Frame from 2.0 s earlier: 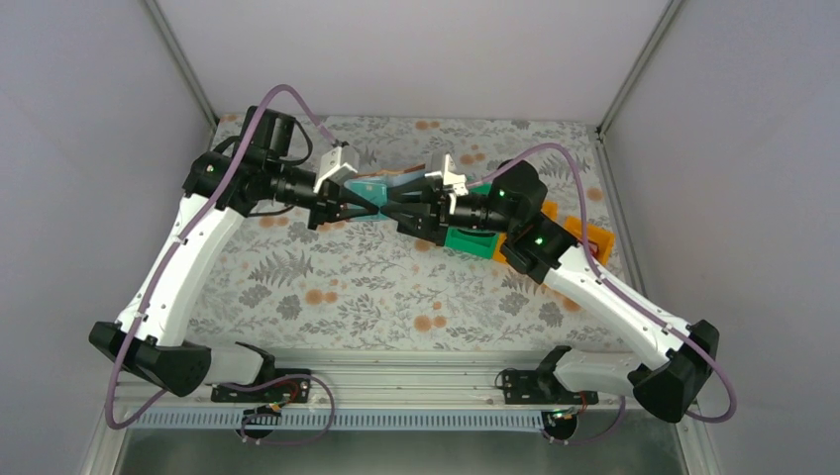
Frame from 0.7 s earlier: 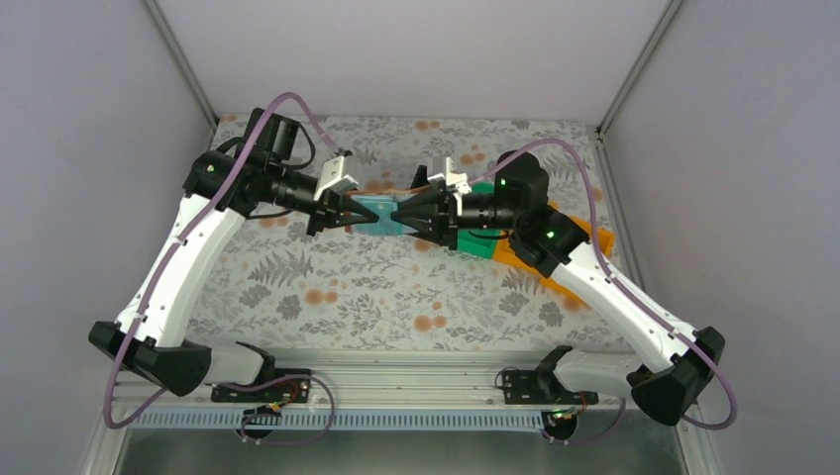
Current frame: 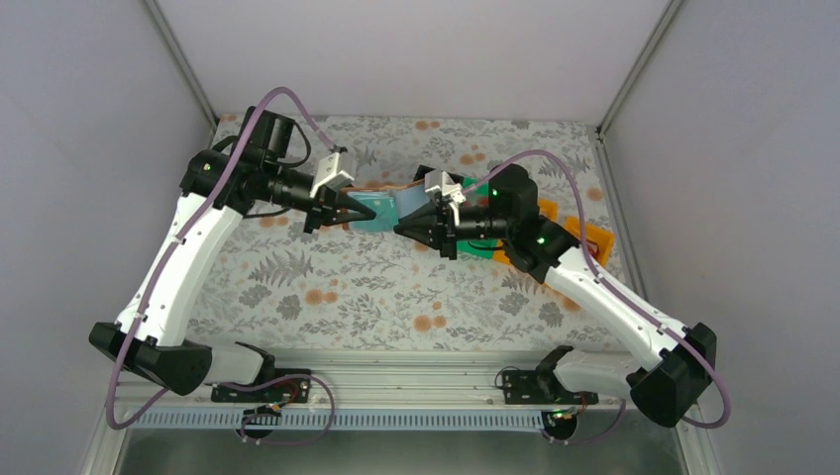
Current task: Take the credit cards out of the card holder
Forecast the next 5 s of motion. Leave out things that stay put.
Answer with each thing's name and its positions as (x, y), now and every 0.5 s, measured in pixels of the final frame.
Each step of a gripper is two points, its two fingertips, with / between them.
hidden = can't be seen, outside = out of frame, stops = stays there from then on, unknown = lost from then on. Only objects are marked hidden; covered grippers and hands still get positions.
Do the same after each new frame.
brown card holder: (390, 205) (390, 202) (380, 197) (368, 203) (352, 254) (348, 266) stops
teal credit card: (377, 213) (387, 209) (409, 199) (428, 188) (435, 178) (429, 187) (399, 212) (386, 225) (363, 170) (359, 153) (369, 160)
robot's left gripper: (375, 211)/(374, 214) (375, 210)/(373, 220) (374, 210)/(374, 213) (344, 195)/(344, 197) (340, 256)/(341, 256) (297, 233)/(313, 239) (354, 161)/(359, 200) (378, 218)/(377, 221) (342, 154)/(342, 154) (349, 149)/(349, 149) (359, 158)/(359, 157)
robot's right gripper: (396, 228)/(396, 225) (405, 221)/(405, 219) (412, 221)/(412, 220) (449, 202)/(449, 201) (448, 196)/(449, 195) (444, 203)/(445, 202) (415, 229)/(416, 228) (398, 240)/(399, 239) (406, 184)/(420, 164) (364, 184)/(370, 159) (366, 159)/(366, 157)

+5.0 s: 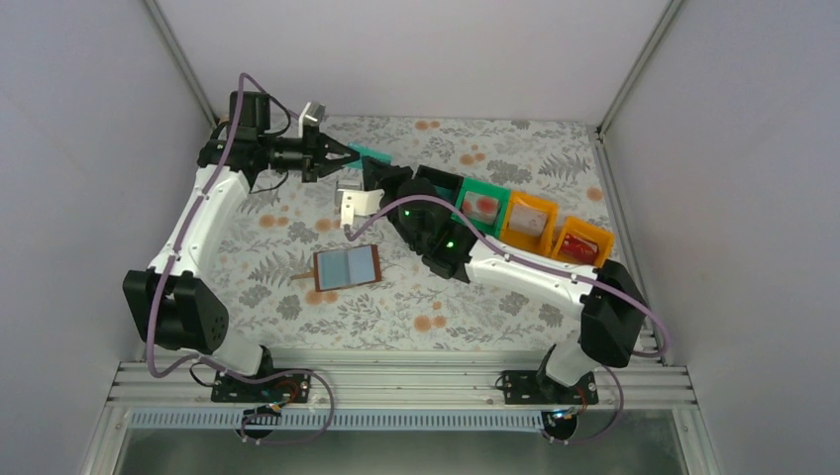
teal credit card: (370, 160) (431, 198) hidden hidden hidden hidden (434, 196) stops
robot's left gripper: (359, 158)/(359, 157) (323, 157)/(333, 136) (295, 167)/(314, 160) (288, 171)/(302, 160) (289, 171)/(302, 160) (289, 171)/(301, 159) (288, 173)/(298, 160) (280, 203)/(300, 198) (294, 257)/(311, 251) (318, 262)/(326, 257) (326, 258)/(327, 258)
robot's right gripper: (366, 158)/(366, 157) (407, 141)/(408, 140) (425, 183)/(426, 183) (430, 187)/(430, 186) (433, 184)/(434, 182) (431, 190)/(434, 174) (429, 194)/(433, 170) (397, 155)/(414, 137) (341, 247)/(359, 240) (332, 268)/(346, 266) (335, 267)/(347, 266)

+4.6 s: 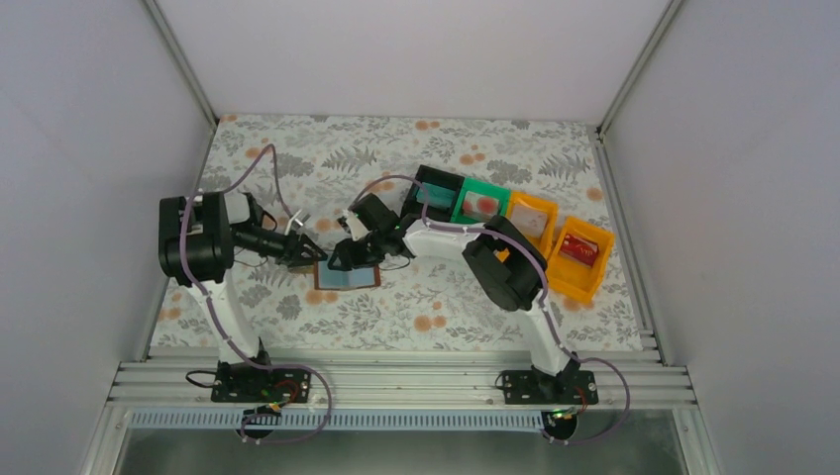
brown card holder: (348, 269) (348, 260) (350, 220) (357, 213) (361, 213) (360, 228) (363, 226) (365, 223) (366, 221) (363, 218) (362, 207)
teal credit card: hidden hidden hidden hidden hidden (344, 225) (347, 224) (349, 218) (350, 216) (347, 213) (347, 208)
robot's left gripper: (322, 261)/(327, 258) (326, 256)/(327, 256) (325, 205)/(326, 205) (336, 201)/(336, 202) (337, 204)/(337, 204) (336, 215)/(337, 216) (338, 212)/(338, 213) (338, 209)/(340, 215) (343, 203)/(346, 216) (347, 203)/(347, 216) (353, 210)/(353, 212)
robot's right gripper: (329, 267)/(342, 265) (336, 264)/(349, 263) (338, 224)/(358, 216) (336, 223)/(350, 215) (352, 220)/(353, 219) (381, 235)/(401, 222) (384, 225)/(400, 209) (381, 221)/(381, 220) (383, 225)/(383, 223) (382, 220)/(382, 219) (381, 198)/(391, 184)

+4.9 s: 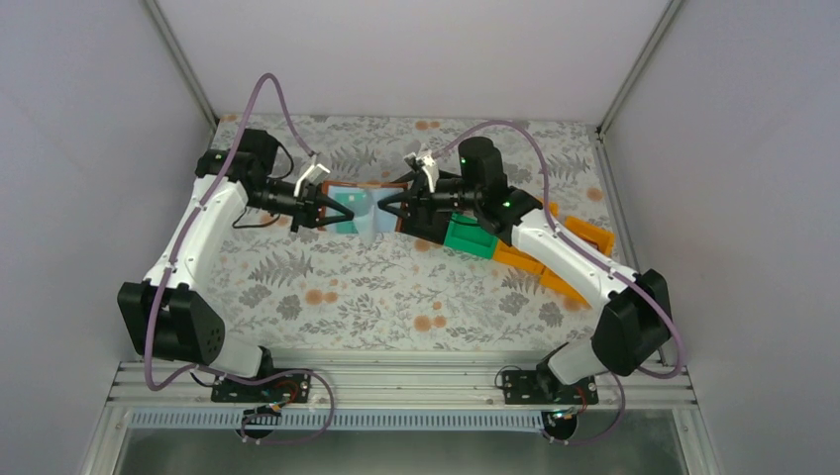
brown card holder: (362, 209) (360, 191) (360, 186) (384, 185) (378, 195) (377, 197) (372, 191) (374, 191) (376, 194) stops
teal credit card: (348, 210) (345, 192) (344, 186) (369, 189) (367, 193) (366, 194) (360, 188) (364, 188) (365, 193) stops
robot's left gripper: (353, 213)/(353, 215) (349, 192)/(350, 194) (349, 190)/(350, 191) (352, 195)/(354, 201) (355, 199)/(356, 205) (355, 201)/(356, 203) (349, 194)/(350, 195) (353, 194)/(354, 196) (355, 199)/(355, 200) stops
robot's right gripper: (380, 204)/(386, 189) (380, 196)/(401, 184) (358, 205)/(375, 197) (382, 199)/(383, 198) (375, 209)/(375, 208) (398, 203)/(409, 196) (435, 198)/(448, 196) (379, 202)/(385, 196) (373, 198)/(374, 197) (376, 203)/(377, 203) (379, 207)/(381, 202)

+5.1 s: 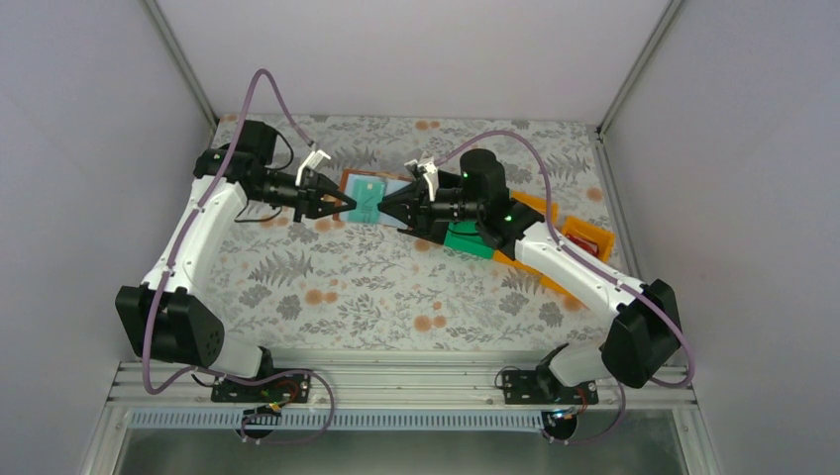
brown card holder: (377, 199) (376, 200) (376, 201) (379, 201) (381, 197) (356, 229) (344, 250) (337, 255) stops
teal credit card: (366, 199) (366, 201) (366, 202) (372, 203) (398, 198) (424, 197) (422, 206) (401, 224) (377, 242) (366, 251) (367, 231)
robot's left gripper: (355, 202)/(355, 204) (354, 205)/(354, 206) (354, 205)/(354, 207) (356, 204)/(356, 207) (356, 204)/(356, 205) (330, 221)/(330, 221) (319, 252)/(327, 250) (285, 184)/(304, 190) (346, 209)/(347, 236) (354, 237)/(354, 243) (359, 227)/(359, 228)
robot's right gripper: (380, 206)/(381, 203) (380, 203)/(382, 201) (374, 207)/(375, 205) (384, 208)/(384, 207) (402, 205)/(402, 204) (438, 203)/(439, 202) (433, 209)/(434, 209) (403, 228)/(403, 227) (373, 249)/(373, 248) (370, 250)/(371, 249) (375, 235)/(381, 224)

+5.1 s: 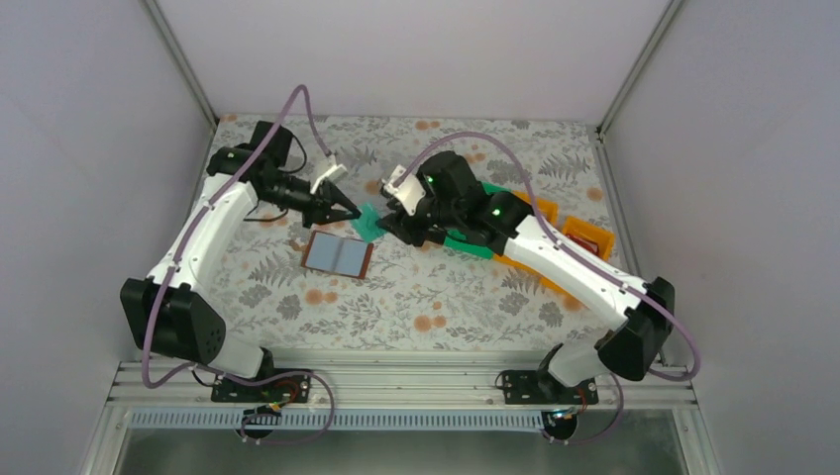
teal credit card: (367, 223) (354, 170) (352, 157) hidden hidden (430, 194) (430, 196) hidden hidden hidden hidden
robot's left gripper: (358, 213)/(358, 214) (337, 161)/(337, 160) (337, 156)/(337, 156) (337, 156)/(337, 156) (312, 164)/(325, 149) (287, 175)/(315, 176) stops
robot's right gripper: (378, 223)/(388, 206) (346, 189)/(366, 156) (344, 180)/(352, 160) (345, 163)/(346, 162) (403, 160)/(403, 159) (431, 184)/(432, 183) (432, 185)/(432, 184) (435, 183)/(435, 181) (433, 183)/(433, 180) (432, 196)/(435, 176) (430, 200)/(436, 165)

